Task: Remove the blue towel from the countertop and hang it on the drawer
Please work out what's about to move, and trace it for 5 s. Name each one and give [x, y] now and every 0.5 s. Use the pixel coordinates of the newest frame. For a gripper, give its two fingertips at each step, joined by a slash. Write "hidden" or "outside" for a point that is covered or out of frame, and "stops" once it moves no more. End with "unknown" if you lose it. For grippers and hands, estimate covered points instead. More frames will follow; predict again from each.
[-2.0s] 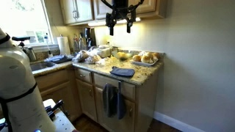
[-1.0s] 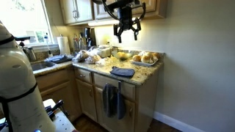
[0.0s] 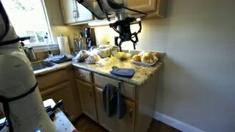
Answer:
gripper: [135, 49]/[122, 52] [132, 58]/[122, 60] [132, 60]/[121, 62] [129, 63]/[119, 65] [126, 67]/[117, 69] [125, 68]/[118, 70] [124, 67]/[117, 70] [124, 68]/[117, 70] [124, 68]/[118, 70] [123, 68]/[119, 69] [122, 69]/[121, 69]

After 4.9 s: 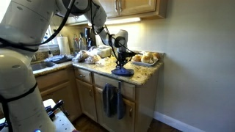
blue towel: [123, 72] [122, 72] [121, 73] [119, 75] [116, 77] [113, 79] [107, 83] [103, 85] [102, 85] [100, 89] [100, 94]
gripper: [122, 69]/[121, 69] [122, 68]/[121, 68] [119, 67]/[118, 67] [117, 68]/[115, 68] [116, 68]/[115, 68] [114, 71]/[113, 71] [110, 75]/[109, 74] [104, 75]/[103, 75] [104, 75]/[103, 75] [104, 79]/[102, 78] [101, 84]/[100, 83]

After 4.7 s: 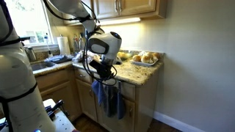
blue towel: [99, 91] [100, 95] [102, 100] [103, 103] [106, 104] [108, 104] [108, 103] [109, 102] [111, 101] [111, 105] [113, 106]
gripper: [102, 81]/[101, 80] [100, 86]/[99, 85] [104, 93]/[103, 92] [105, 93]/[104, 92] [109, 94]/[108, 93] [112, 94]/[111, 94] [108, 93]/[108, 92] [112, 92]/[111, 91] [114, 92]/[113, 91] [113, 96]/[112, 95] [114, 97]/[113, 96]

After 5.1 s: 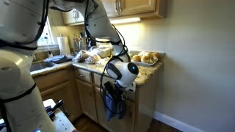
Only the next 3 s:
blue towel: [113, 106] [114, 107] [115, 108] [118, 110] [120, 109] stops
gripper: [115, 97]/[114, 96] [117, 96]/[116, 95] [116, 99]/[115, 98] [117, 101]/[114, 97] [118, 102]/[111, 94] [118, 95]/[110, 88] [118, 89]/[109, 84]

